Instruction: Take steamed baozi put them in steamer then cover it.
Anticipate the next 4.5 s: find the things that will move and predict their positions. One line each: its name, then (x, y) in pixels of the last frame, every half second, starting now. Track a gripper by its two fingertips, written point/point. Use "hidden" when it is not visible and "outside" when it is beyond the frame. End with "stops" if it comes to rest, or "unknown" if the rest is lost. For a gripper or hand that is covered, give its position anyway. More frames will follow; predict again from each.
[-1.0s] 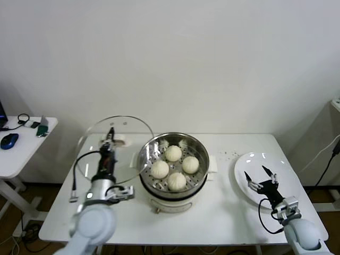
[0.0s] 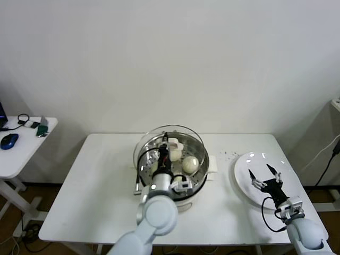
glass lid with white handle: (169, 156) (173, 161) stops
robot's left gripper: (164, 134)/(164, 136) (170, 140)/(170, 141) (172, 141)/(172, 142) (171, 142)/(172, 143) (171, 142)/(171, 146) (167, 139)/(169, 151) (159, 139)/(166, 155) (122, 139)/(141, 151) (77, 170)/(102, 173) (70, 189)/(95, 188)

